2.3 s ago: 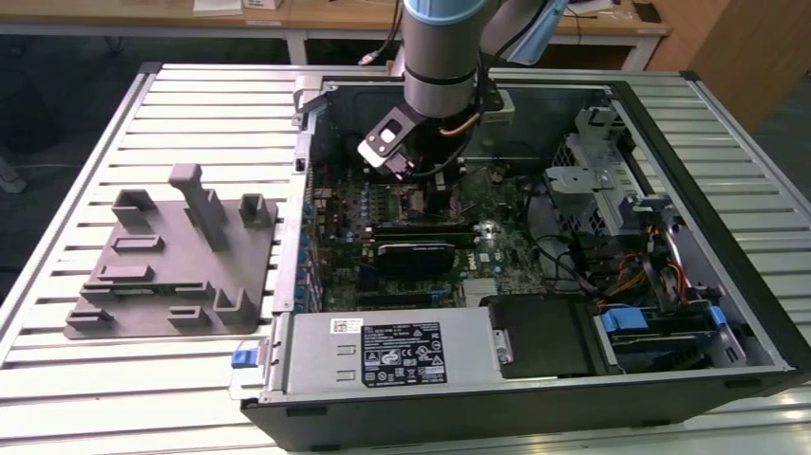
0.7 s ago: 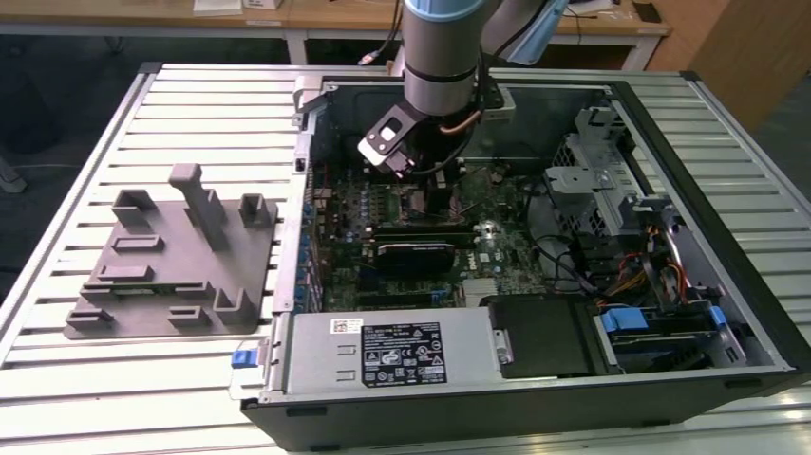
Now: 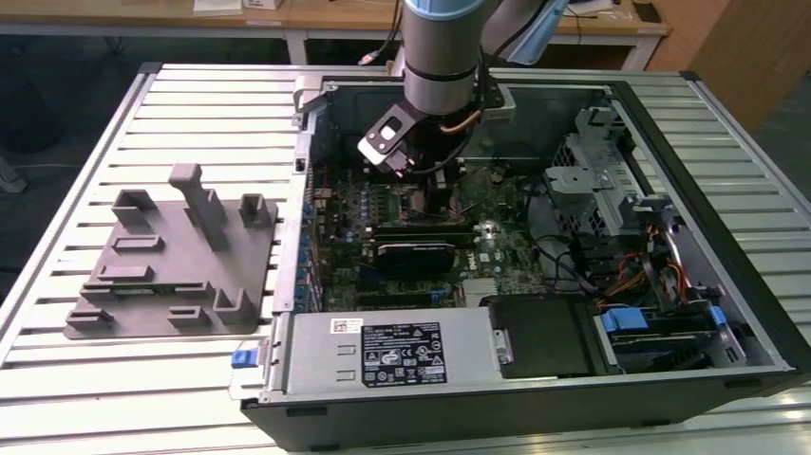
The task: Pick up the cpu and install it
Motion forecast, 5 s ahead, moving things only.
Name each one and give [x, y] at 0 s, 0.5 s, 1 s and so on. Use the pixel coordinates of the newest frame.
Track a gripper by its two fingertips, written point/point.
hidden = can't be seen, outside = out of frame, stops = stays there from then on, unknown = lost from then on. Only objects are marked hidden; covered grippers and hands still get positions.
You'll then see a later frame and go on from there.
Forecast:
gripper: [430, 218]/[425, 193] [428, 213]/[426, 199] [428, 209]/[427, 204] [427, 206]/[427, 206] [427, 207]/[427, 207] [427, 207]/[427, 207] [427, 208]/[427, 207] [427, 208]/[427, 207] [428, 205]/[427, 205] [428, 200]/[428, 200] [430, 195]/[430, 195]

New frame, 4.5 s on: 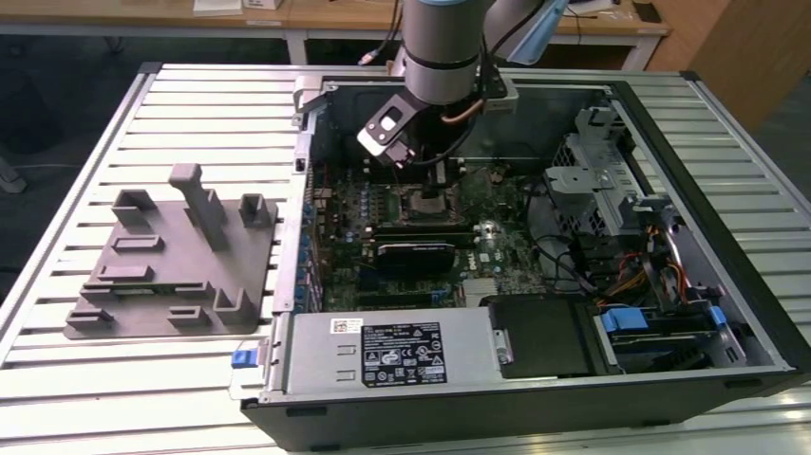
gripper: [428, 200]/[428, 200] [430, 195]/[430, 195] [432, 189]/[432, 189] [434, 183]/[434, 182] [435, 176]/[435, 176] [436, 176]/[436, 175] [436, 176]/[436, 175] [436, 176]/[436, 175] [439, 176]/[439, 175] [446, 176]/[445, 175] [455, 175]/[454, 175]

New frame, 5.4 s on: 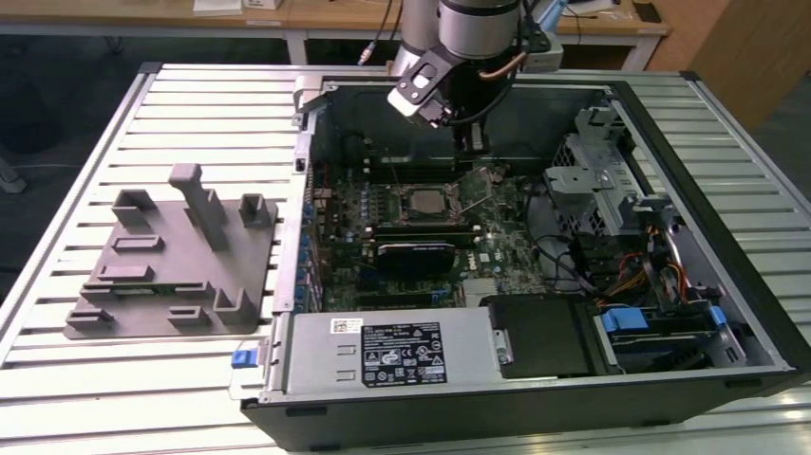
gripper: [460, 175]/[460, 175] [466, 175]/[466, 175] [474, 175]/[474, 175] [483, 175]/[483, 175] [492, 176]/[492, 176] [501, 177]/[501, 177] [506, 179]/[506, 179] [507, 183]/[507, 183] stops

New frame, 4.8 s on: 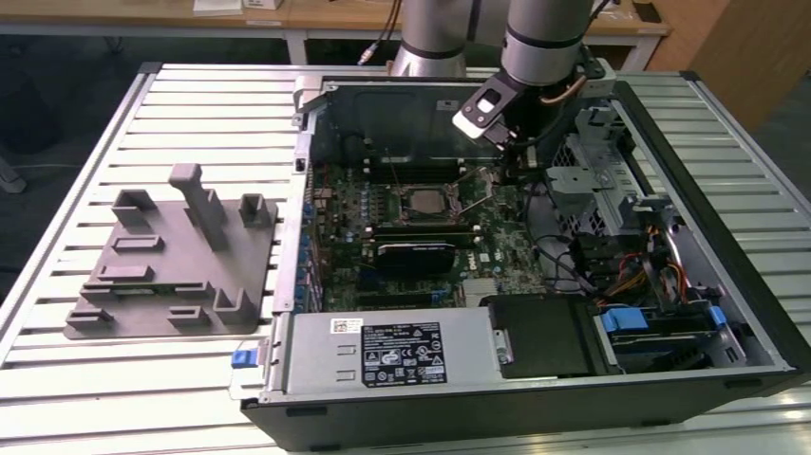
gripper: [505, 188]/[505, 188] [503, 189]/[503, 188] [500, 189]/[500, 189] [497, 189]/[497, 189] [492, 190]/[492, 190] [487, 190]/[487, 190] [483, 190]/[483, 190] [480, 191]/[480, 190] [477, 191]/[477, 191] stops

